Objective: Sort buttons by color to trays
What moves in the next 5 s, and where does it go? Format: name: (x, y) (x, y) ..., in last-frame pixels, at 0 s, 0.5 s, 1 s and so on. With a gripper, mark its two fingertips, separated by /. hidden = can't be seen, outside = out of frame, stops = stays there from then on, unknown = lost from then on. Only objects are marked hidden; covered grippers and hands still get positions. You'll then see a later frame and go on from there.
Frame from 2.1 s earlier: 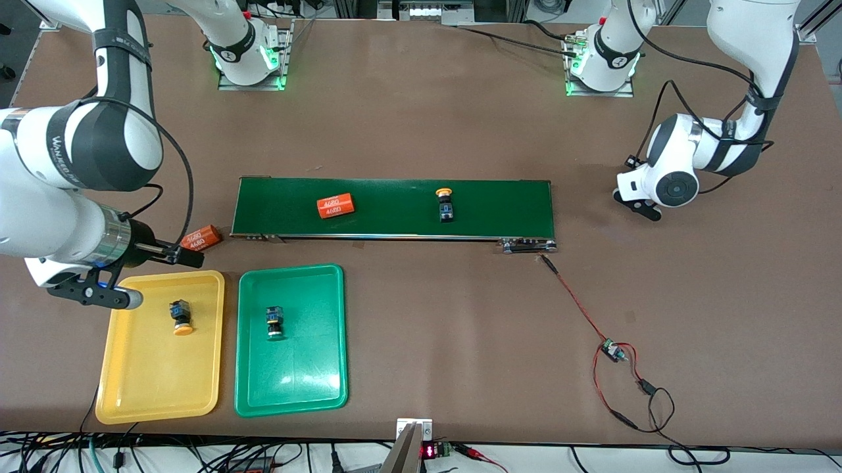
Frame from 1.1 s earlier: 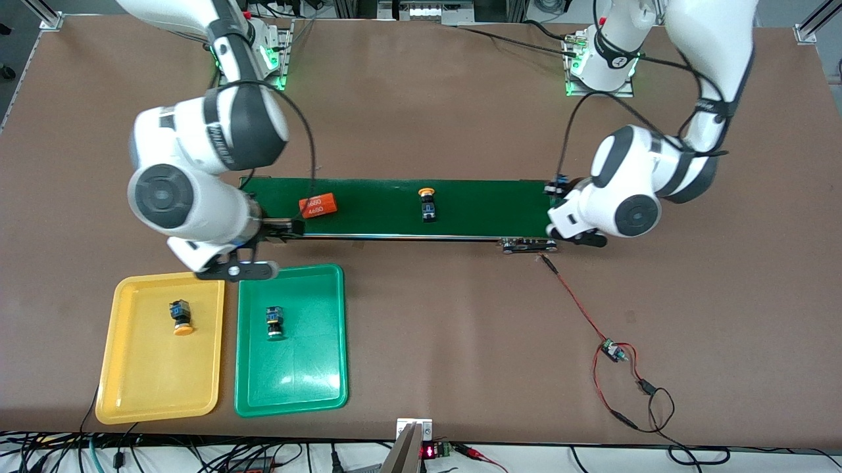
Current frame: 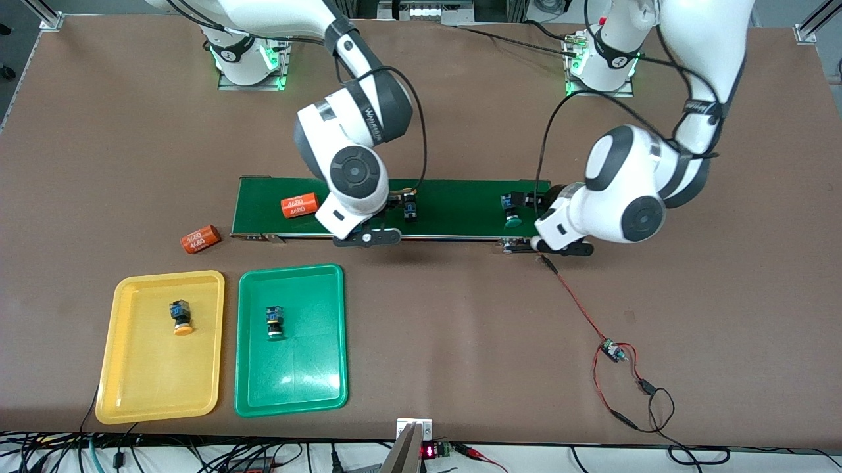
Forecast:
yellow-capped push button: (409, 205) hidden hidden hidden (370, 235) (340, 249) (279, 272) (204, 283) (162, 289) (146, 293) hidden
green-capped push button: (510, 209) (503, 209) (496, 209) (486, 209) (479, 209) (471, 209) (463, 209) (455, 209) (447, 209) (438, 209) (430, 209)
orange cylinder with white print: (299, 206) (291, 206) (284, 206) (275, 206) (267, 206) hidden hidden (243, 206) (233, 206) (214, 213) (201, 222)
robot's left gripper: (514, 196)/(549, 200) (576, 207)/(616, 210) (651, 208)/(700, 209) (690, 194)/(742, 192) (688, 183)/(741, 183) (687, 177)/(740, 176) stops
robot's right gripper: (348, 207)/(387, 206) (369, 206)/(406, 207) (369, 210)/(405, 211) (382, 210)/(398, 210) (380, 222)/(392, 223) (327, 257)/(340, 261) (269, 279)/(282, 283) (196, 288)/(209, 290) (157, 296)/(171, 292) (143, 303)/(155, 296) (146, 315)/(157, 306)

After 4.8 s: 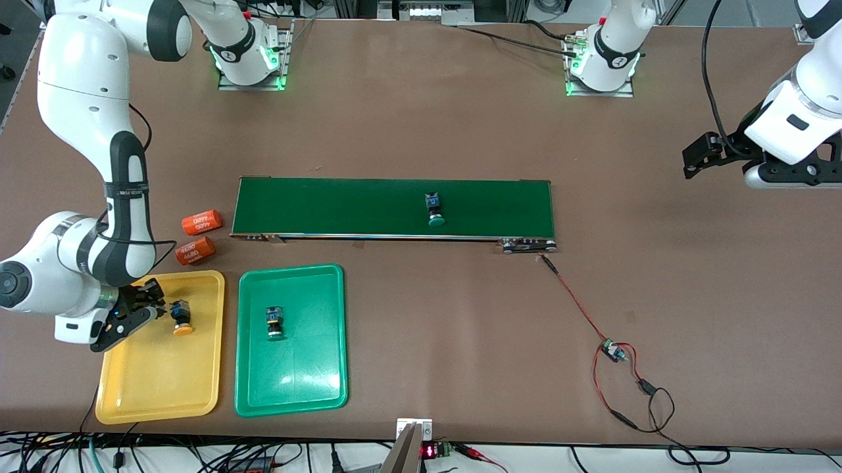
green-capped push button: (434, 209) (426, 209) (417, 209) (409, 209) (400, 209) (391, 209) (382, 209) (373, 209) (366, 209) hidden hidden
robot's right gripper: (147, 308)/(159, 300) (140, 322)/(152, 313) (141, 331)/(157, 320) (137, 314)/(171, 295) (154, 286)/(191, 274) (224, 255)/(264, 250) (288, 231)/(328, 231) (336, 210)/(373, 213) (341, 201)/(377, 204) (337, 199)/(362, 201) (340, 206)/(353, 207)

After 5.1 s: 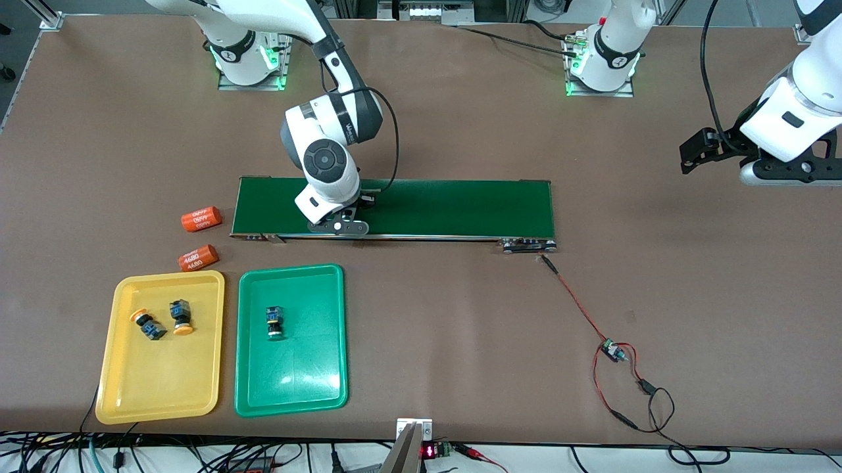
green-capped push button: hidden (317, 229) (309, 251) (297, 289) (292, 306) (290, 301) (292, 307) (301, 309) stops
robot's right gripper: (341, 207)/(354, 208) (340, 213)/(354, 215) (279, 267)/(293, 270) (283, 304)/(297, 306) (277, 319)/(291, 319) (275, 306)/(289, 306) (286, 313)/(299, 313) (294, 312)/(307, 310) (298, 307)/(311, 305) (284, 302)/(319, 300) (241, 286)/(282, 289)

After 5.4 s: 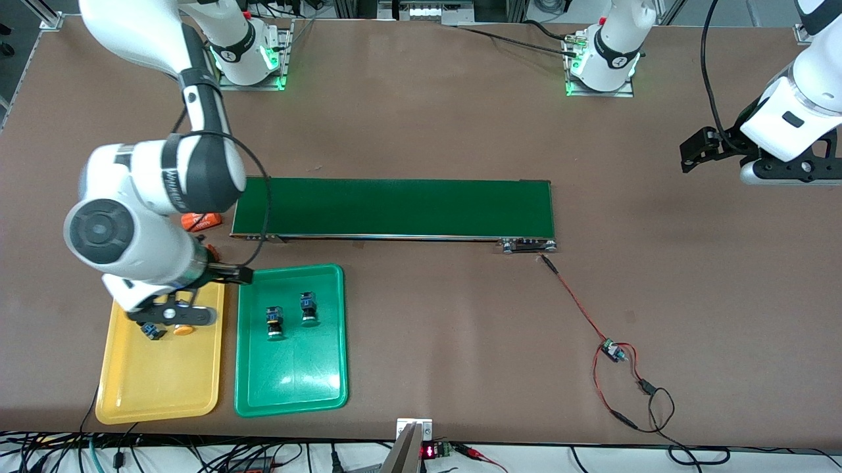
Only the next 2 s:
robot's right gripper: (192, 276)/(238, 281) (92, 271)/(143, 280) (39, 229)/(87, 235) (39, 197)/(90, 200) (39, 169)/(89, 173)

